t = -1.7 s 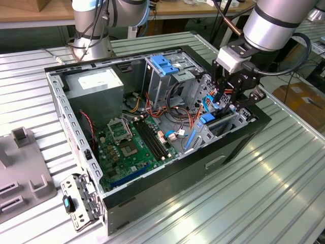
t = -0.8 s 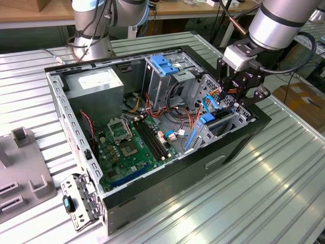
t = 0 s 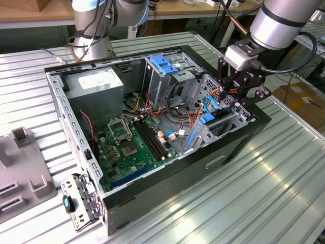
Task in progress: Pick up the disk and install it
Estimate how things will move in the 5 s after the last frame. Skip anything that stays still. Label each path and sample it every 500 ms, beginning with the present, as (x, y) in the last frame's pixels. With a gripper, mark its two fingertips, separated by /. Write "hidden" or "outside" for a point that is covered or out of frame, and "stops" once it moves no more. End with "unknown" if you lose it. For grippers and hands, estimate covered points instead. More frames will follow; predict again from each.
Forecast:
gripper: (222, 99)/(231, 108) (222, 99)/(231, 108) (223, 99)/(232, 107) (225, 98)/(234, 106) (225, 97)/(234, 106) (225, 97)/(234, 106) (225, 97)/(234, 106) (226, 96)/(235, 104) (228, 93)/(237, 102) stops

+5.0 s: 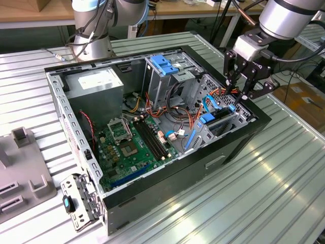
gripper: (228, 93)/(238, 101) (228, 93)/(238, 101) (230, 92)/(240, 101) (235, 90)/(244, 99) (237, 89)/(246, 98) (239, 88)/(248, 96) (239, 88)/(249, 96) (240, 87)/(250, 95) stops

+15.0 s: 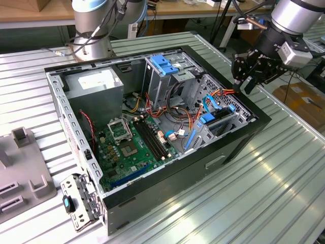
gripper: (235, 89)/(247, 90) (236, 88)/(247, 89) (236, 87)/(247, 89) (236, 87)/(246, 89) (238, 88)/(243, 88) (239, 88)/(242, 88) (240, 88)/(242, 88) (240, 88)/(242, 88) (242, 85)/(244, 85) stops

